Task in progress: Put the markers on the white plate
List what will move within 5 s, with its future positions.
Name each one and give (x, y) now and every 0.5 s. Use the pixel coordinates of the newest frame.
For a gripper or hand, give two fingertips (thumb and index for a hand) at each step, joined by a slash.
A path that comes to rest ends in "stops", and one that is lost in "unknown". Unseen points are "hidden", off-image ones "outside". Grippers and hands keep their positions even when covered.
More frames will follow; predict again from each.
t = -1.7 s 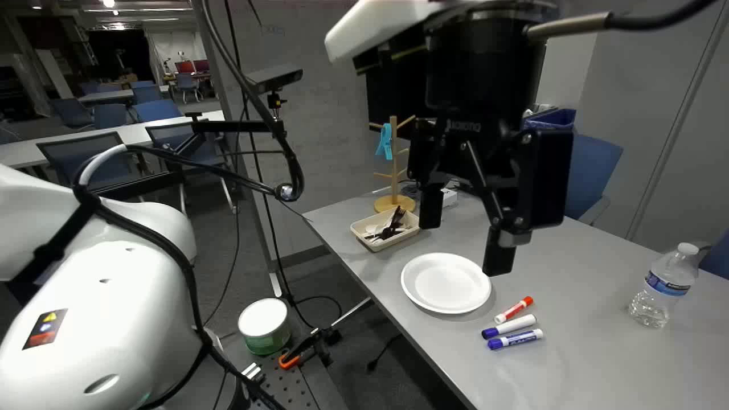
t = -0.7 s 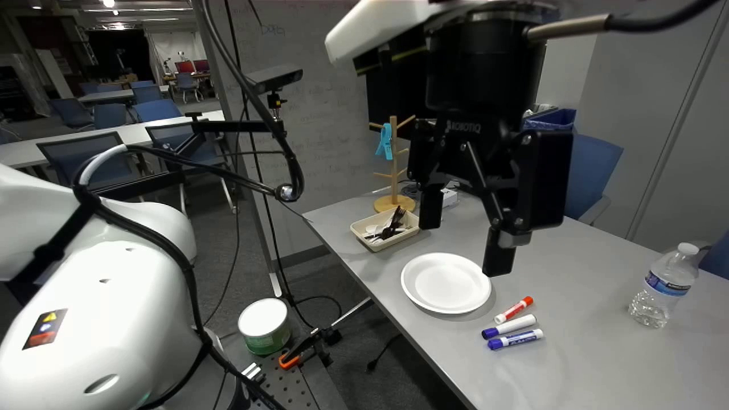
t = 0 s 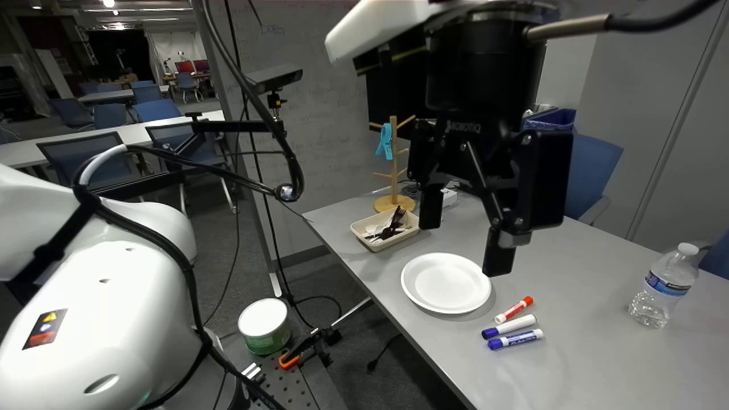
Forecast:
gripper: (497, 273)/(434, 231) (497, 273)/(434, 232) (498, 272)/(434, 231) (497, 272)/(434, 231) (493, 265)/(432, 225) (442, 213)/(402, 188) (443, 217)/(404, 191) (467, 208)/(432, 182) (479, 211)/(445, 185) (485, 218)/(452, 192) (493, 242)/(464, 218)

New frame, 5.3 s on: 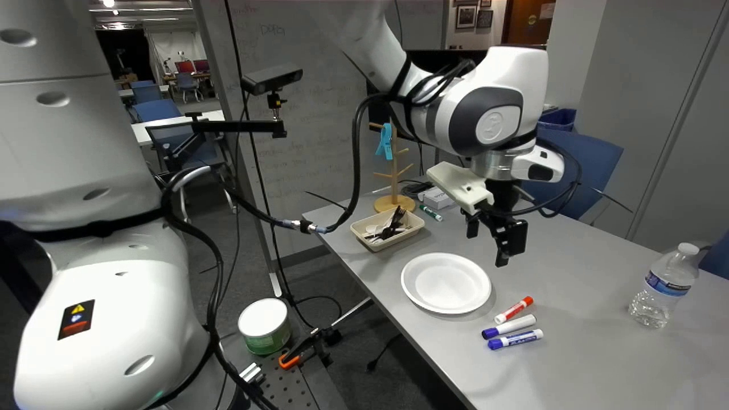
blue marker with blue label: (516, 339) (516, 339) (516, 339) (516, 339) (516, 339) (516, 339) (514, 337) (513, 335) (510, 330) (508, 322) (506, 316)
gripper: (500, 264)/(473, 238) (508, 279)/(481, 252) (503, 286)/(477, 259) (496, 310)/(471, 282) (500, 322)/(475, 294) (512, 331)/(487, 302) (518, 337)/(493, 308) (517, 340)/(494, 311) (522, 338)/(499, 309) (521, 332)/(505, 312) (517, 324)/(511, 316)

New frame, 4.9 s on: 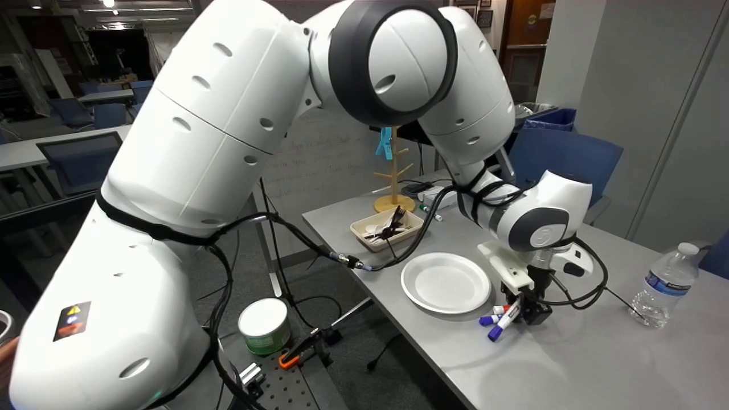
red marker: (518, 310) (521, 311) (518, 296) (520, 269) (510, 260) (485, 259) (457, 269) (450, 278) (457, 280) stops
white marker with dark blue cap: (506, 319) (505, 322) (500, 324) (517, 341) (537, 358) (558, 375) (582, 394) (597, 405) hidden hidden hidden
blue marker with blue label: (506, 317) (506, 316) (503, 301) (506, 273) (495, 265) (471, 265) (444, 271) (434, 276) stops
human hand: (2, 327)/(20, 339) (2, 326)/(17, 322) outside outside outside (25, 233)/(14, 253) (32, 233)/(19, 255) (39, 232)/(25, 256) outside outside outside
gripper: (517, 324)/(511, 316) (517, 324)/(511, 316) (513, 312)/(508, 304) (519, 279)/(513, 272) (514, 269)/(507, 262) (483, 270)/(476, 263) (452, 270)/(446, 264) (452, 274)/(438, 260) (477, 280)/(455, 257) (525, 313)/(497, 284) (559, 341)/(527, 307)

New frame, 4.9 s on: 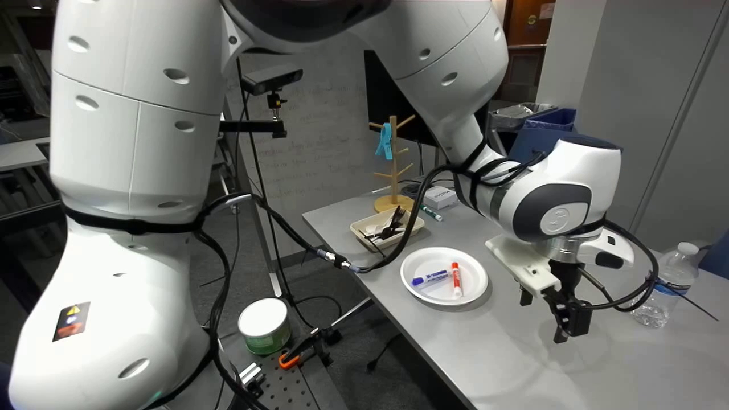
gripper: (558, 340)/(526, 307) (558, 341)/(526, 307) (552, 323)/(522, 292) (548, 307)/(518, 276) (512, 280)/(485, 249) (497, 261)/(470, 229) stops

